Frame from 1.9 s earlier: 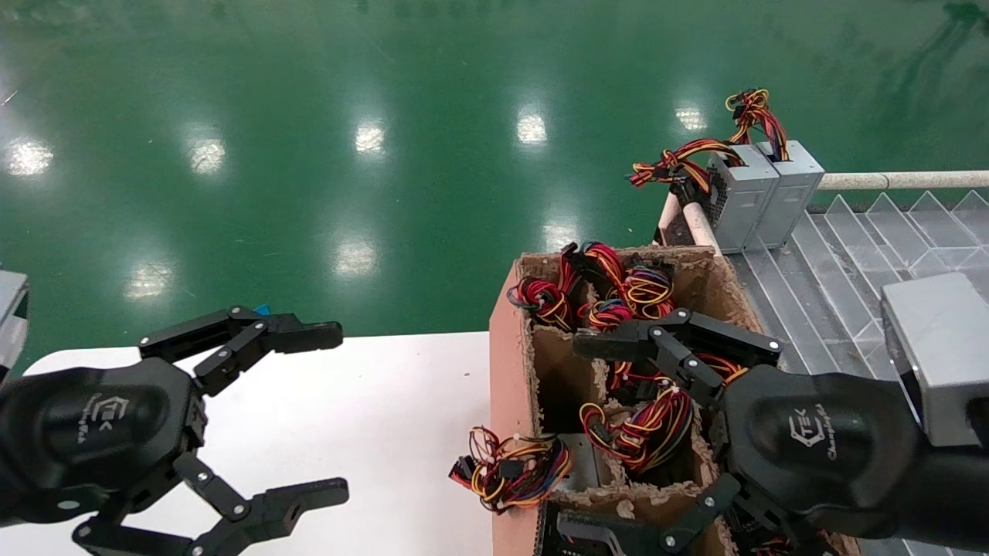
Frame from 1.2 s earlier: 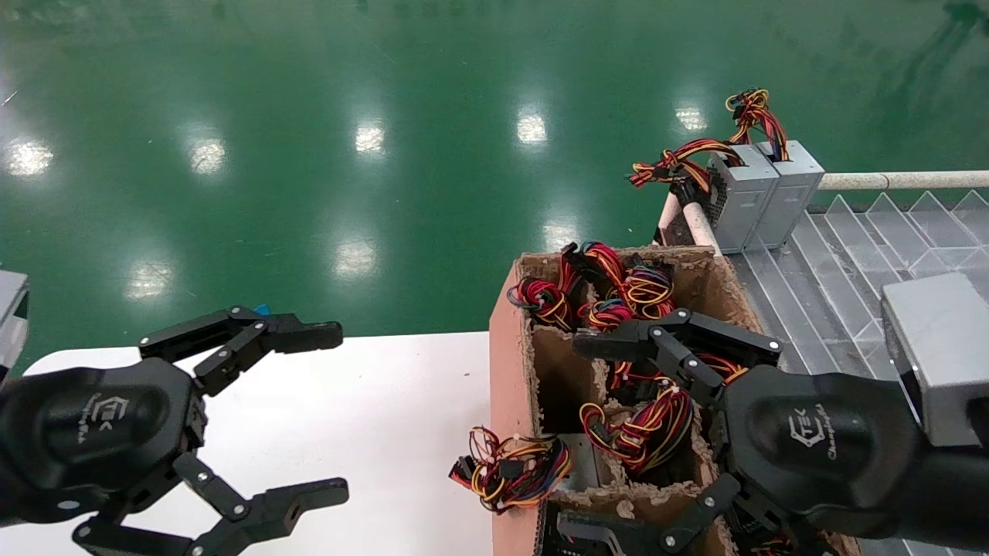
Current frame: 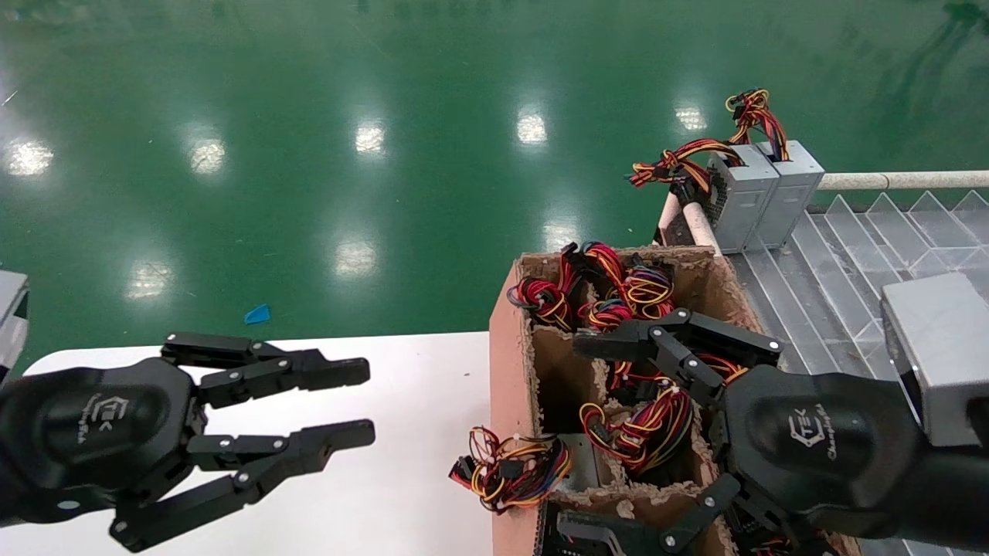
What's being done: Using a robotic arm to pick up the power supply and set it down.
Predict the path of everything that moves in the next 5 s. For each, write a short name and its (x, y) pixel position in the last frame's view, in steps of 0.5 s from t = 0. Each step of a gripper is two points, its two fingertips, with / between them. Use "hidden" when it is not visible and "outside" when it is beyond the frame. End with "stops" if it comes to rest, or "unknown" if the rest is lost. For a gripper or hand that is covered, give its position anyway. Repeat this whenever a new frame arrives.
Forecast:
grey power supply with cables: (637, 386) (637, 386) (637, 386) (637, 386) (637, 386) (638, 382) (644, 361) (655, 298) (674, 170) (747, 178) (775, 197)
robot's left gripper: (367, 439)/(364, 368) (371, 411)/(370, 392) stops
robot's right gripper: (603, 488)/(610, 354) (638, 340)/(663, 249) (598, 341)/(623, 271) (603, 357)/(624, 300) (607, 349)/(621, 315) (609, 333)/(614, 321) (633, 297)/(635, 290) (686, 177)/(689, 168) outside outside (860, 43)/(866, 35)

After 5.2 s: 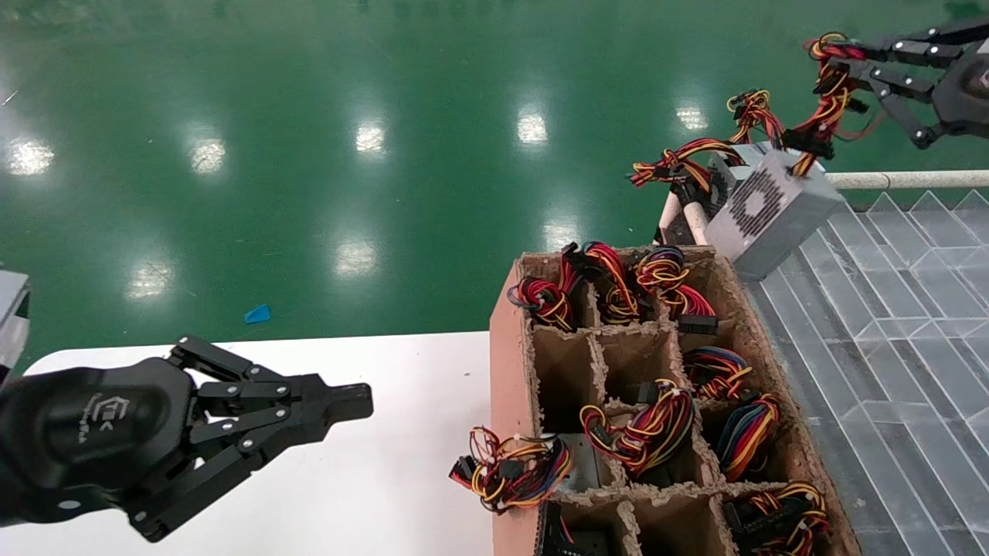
grey power supply with cables: (774, 208) (781, 217) (768, 217) (759, 222) (756, 231) stops
robot's left gripper: (371, 405)/(371, 398) (371, 405)/(371, 398) (371, 405)/(371, 398) (371, 405)/(371, 398) (371, 405)/(371, 398) (371, 405)/(371, 398) (371, 405)/(371, 398) (371, 405)/(371, 398) (371, 405)/(371, 397) (371, 418)/(369, 385) (363, 451)/(359, 359)
robot's right gripper: (858, 57)/(864, 50) (853, 77)/(858, 70) (815, 85)/(820, 79) (778, 92)/(782, 86) (757, 118)/(761, 112) (755, 117)/(760, 110) (764, 106)/(780, 80) (762, 119)/(797, 63) (720, 159)/(765, 87) (668, 232)/(704, 152) (612, 378)/(632, 274)

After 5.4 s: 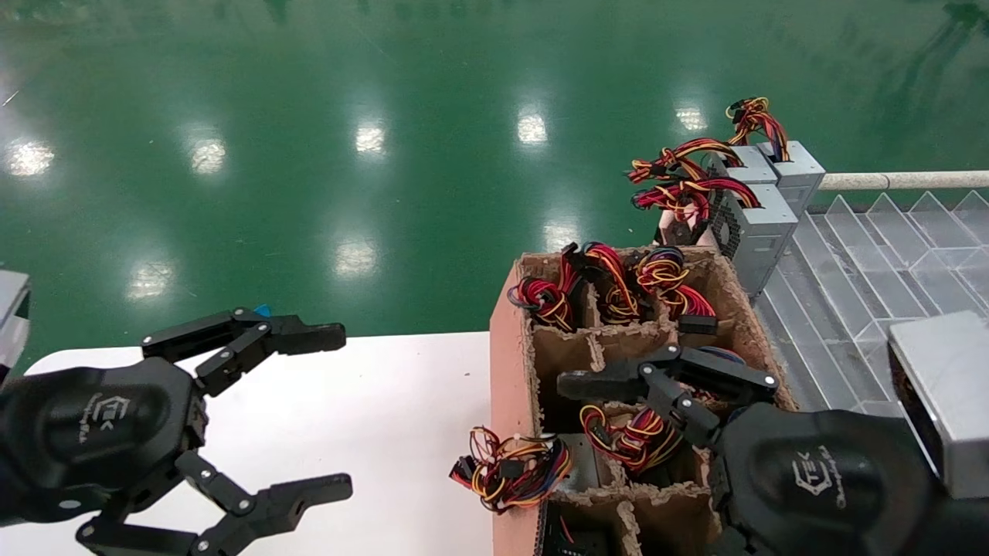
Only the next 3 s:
robot's right gripper: (588, 531)/(592, 384) (589, 528)/(593, 382) (590, 513)/(595, 373) stops

